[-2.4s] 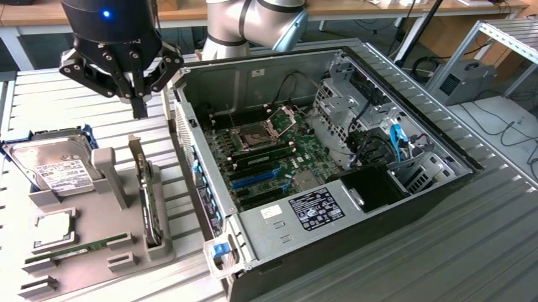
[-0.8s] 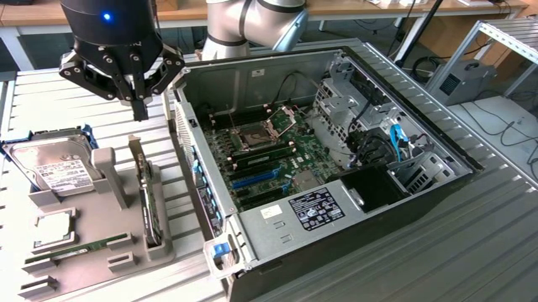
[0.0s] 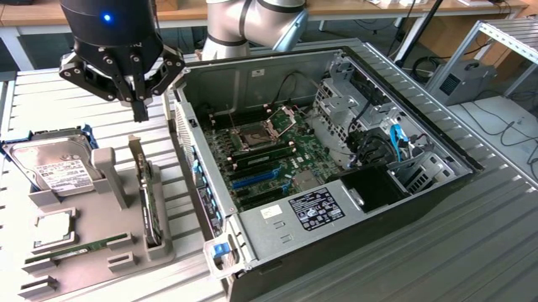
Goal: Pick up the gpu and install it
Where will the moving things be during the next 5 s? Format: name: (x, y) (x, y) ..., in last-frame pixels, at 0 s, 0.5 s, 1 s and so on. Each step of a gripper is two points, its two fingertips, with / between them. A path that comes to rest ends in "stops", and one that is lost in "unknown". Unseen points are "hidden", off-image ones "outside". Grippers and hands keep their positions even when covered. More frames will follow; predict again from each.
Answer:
black two-finger gripper: (137, 121)/(145, 120) (138, 121)/(145, 120) (138, 124)/(146, 123) (139, 128)/(147, 128) (141, 133)/(148, 133) (142, 138)/(149, 137) (142, 140)/(150, 139) (142, 141)/(150, 140) stops

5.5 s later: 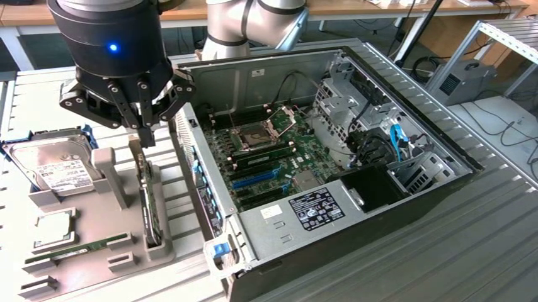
black two-finger gripper: (144, 147)/(151, 146) (144, 149)/(152, 148) (145, 152)/(153, 151) (146, 154)/(154, 154) (147, 157)/(154, 157) (147, 160)/(155, 160) (148, 163)/(156, 162) (148, 163)/(156, 162) (148, 163)/(156, 162) (145, 163)/(159, 161) (136, 165)/(167, 160)

